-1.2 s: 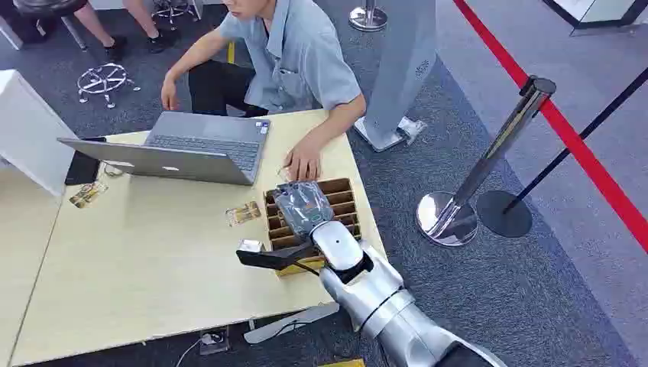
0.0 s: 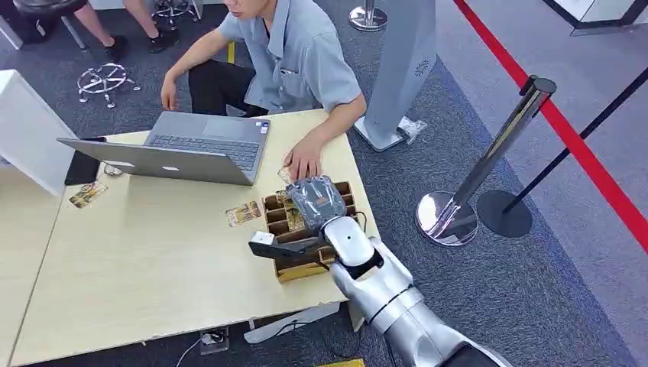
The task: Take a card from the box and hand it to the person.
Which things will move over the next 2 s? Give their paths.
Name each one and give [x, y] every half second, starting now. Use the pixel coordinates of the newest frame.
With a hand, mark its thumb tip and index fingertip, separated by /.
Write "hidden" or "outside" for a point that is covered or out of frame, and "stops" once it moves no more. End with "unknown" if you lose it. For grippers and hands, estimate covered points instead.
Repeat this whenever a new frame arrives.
yellow printed card: [295, 216] [302, 178] [311, 136] [321, 93] [307, 120]
five-fingered robot hand: [298, 210]/[289, 192] [306, 172]/[298, 153] [316, 128]/[310, 109] [331, 85]/[327, 58] [334, 117]/[325, 62]
human hand on the right: [283, 164]/[292, 180] outside outside [312, 102]/[305, 116] [307, 111]/[301, 125]

